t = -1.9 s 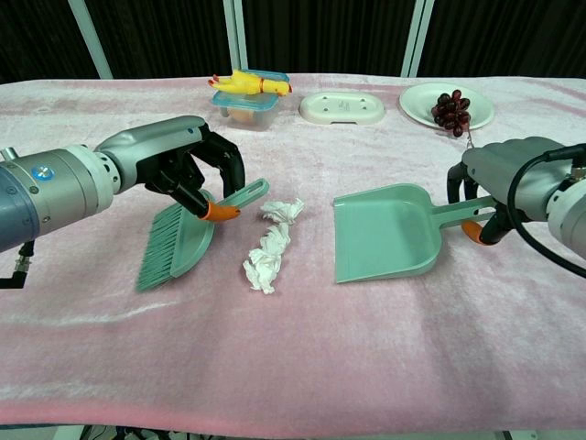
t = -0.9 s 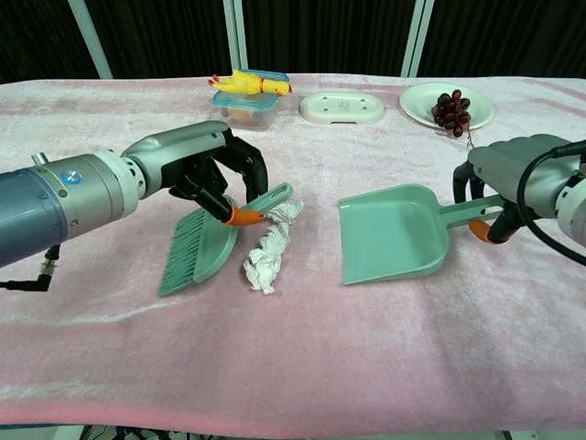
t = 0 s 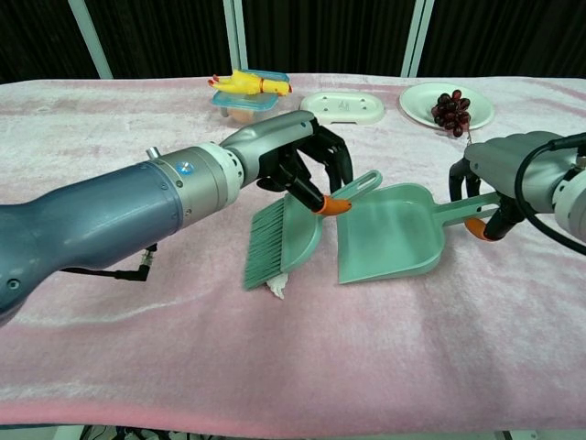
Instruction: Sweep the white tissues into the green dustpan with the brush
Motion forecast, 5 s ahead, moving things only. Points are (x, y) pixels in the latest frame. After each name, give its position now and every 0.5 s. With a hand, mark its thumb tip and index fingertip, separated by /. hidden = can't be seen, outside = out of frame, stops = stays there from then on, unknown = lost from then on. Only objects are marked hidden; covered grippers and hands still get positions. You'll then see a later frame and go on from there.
green hand brush: (299, 229) (352, 202) (389, 178) (338, 189) (319, 216) (358, 217) (397, 203) (402, 169) (368, 155) (341, 153) (342, 157)
green dustpan: (403, 231) (406, 236) (401, 243) (402, 245) (403, 247) (400, 249) (396, 245) (398, 222) (410, 203) (419, 200) (420, 202)
crumpled white tissue: hidden hidden (337, 191) (331, 182) (327, 177) (326, 177) hidden (326, 177) (324, 177) hidden hidden
crumpled white tissue: hidden hidden (336, 230) (335, 230) (336, 231) hidden (363, 218) (366, 204) (377, 191) (385, 184) (385, 185)
crumpled white tissue: (274, 276) (323, 259) (342, 259) (332, 264) (327, 268) (345, 269) (379, 263) (383, 234) (380, 210) (389, 207) (387, 208)
left robot hand: (351, 204)/(349, 183) (405, 171)/(400, 152) (447, 139)/(439, 118) (387, 155)/(382, 135) (364, 183)/(360, 164) (407, 180)/(401, 160) (450, 164)/(443, 142) (457, 126)/(449, 104) (418, 117)/(412, 96) (388, 122)/(384, 102) (388, 134)/(386, 114)
right robot hand: (465, 221)/(456, 202) (470, 227)/(461, 208) (466, 236)/(457, 216) (465, 239)/(456, 219) (467, 240)/(457, 221) (464, 242)/(455, 222) (460, 236)/(451, 217) (461, 217)/(456, 198) (473, 199)/(469, 181) (480, 197)/(476, 180) (480, 201)/(477, 184)

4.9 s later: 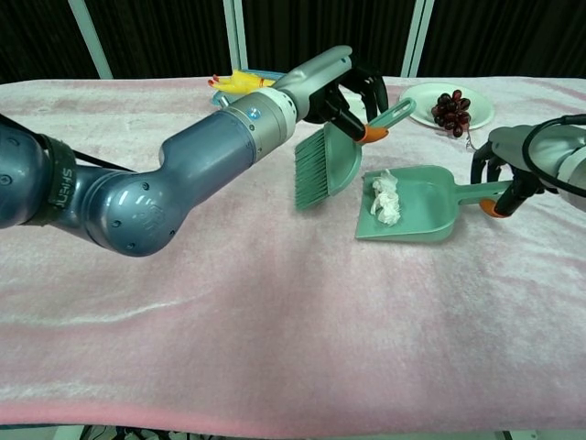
green hand brush: (341, 156) (346, 163) (355, 172) (400, 171) (434, 148) (387, 147) (368, 175) (407, 187) (442, 182) (427, 155) (365, 120)
green dustpan: (419, 203) (422, 201) (422, 201) (418, 204) (417, 206) (417, 207) (419, 207) (420, 208) (421, 211) (425, 214) (430, 220)
crumpled white tissue: hidden hidden hidden hidden (355, 185) (357, 186) hidden hidden hidden (440, 202) (442, 207)
crumpled white tissue: (385, 185) (386, 184) (385, 184) (380, 187) (375, 190) (375, 190) hidden hidden hidden (418, 200) (418, 205)
crumpled white tissue: (386, 208) (387, 206) (386, 206) (385, 208) (379, 209) (373, 210) (374, 211) hidden hidden (424, 223) (422, 227)
left robot hand: (387, 132)/(385, 112) (393, 140)/(391, 120) (404, 151)/(402, 132) (456, 146)/(453, 126) (494, 116)/(489, 94) (440, 121)/(437, 100) (419, 155)/(417, 135) (458, 166)/(455, 146) (495, 156)/(492, 134) (486, 124)/(481, 101) (421, 87)/(418, 64)
right robot hand: (480, 202)/(476, 184) (483, 200)/(478, 183) (483, 199)/(479, 182) (479, 202)/(475, 184) (478, 204)/(473, 186) (478, 206)/(473, 187) (479, 206)/(474, 187) (480, 207)/(475, 188) (481, 208)/(477, 190) (486, 210)/(481, 192) (492, 219)/(486, 200)

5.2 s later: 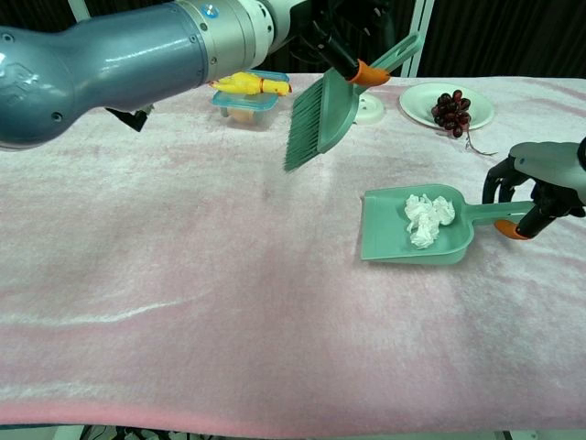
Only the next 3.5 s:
green hand brush: (336, 108) (257, 148) (204, 159) (160, 183) (123, 227) (137, 265) stops
green dustpan: (432, 224) (437, 226) (443, 238) stops
crumpled white tissue: (418, 208) (420, 210) (422, 220) stops
crumpled white tissue: (424, 231) (428, 234) (441, 248) (459, 257) stops
left robot hand: (389, 76)/(388, 52) (307, 127)/(309, 104) (254, 142)/(256, 119) (212, 171)/(215, 149) (176, 219)/(189, 185) (158, 223)/(202, 142) (127, 200)/(171, 108) outside
right robot hand: (494, 223)/(488, 203) (499, 225)/(492, 206) (511, 242)/(494, 202) (528, 257)/(496, 173) (557, 244)/(526, 156) (575, 234)/(545, 144) (584, 223)/(564, 132) outside

